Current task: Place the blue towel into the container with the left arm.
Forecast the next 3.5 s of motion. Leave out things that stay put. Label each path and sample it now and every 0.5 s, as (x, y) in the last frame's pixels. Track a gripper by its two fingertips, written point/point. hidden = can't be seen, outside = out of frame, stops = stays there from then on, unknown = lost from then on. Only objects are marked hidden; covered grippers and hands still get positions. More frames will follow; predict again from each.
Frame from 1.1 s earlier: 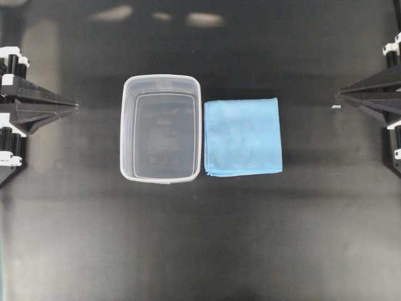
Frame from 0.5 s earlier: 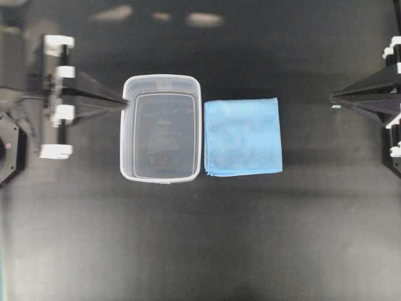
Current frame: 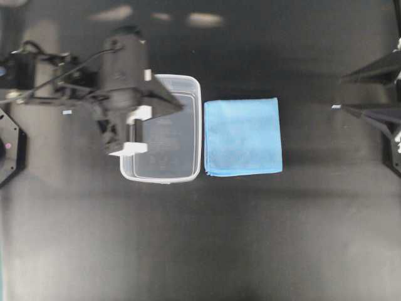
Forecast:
blue towel: (243, 137) (243, 137) (243, 137) (243, 138) (239, 126) (228, 109) (167, 110) (162, 111)
robot's left gripper: (182, 102)/(182, 107) (224, 80)/(227, 127) (246, 105)/(247, 146) (244, 120)/(244, 158) (249, 140)/(249, 145) (231, 99)/(232, 106) (165, 104)/(165, 111) (160, 106)/(160, 113)
robot's right gripper: (344, 112)/(343, 76) (359, 116)/(355, 66) (374, 110)/(370, 58) stops

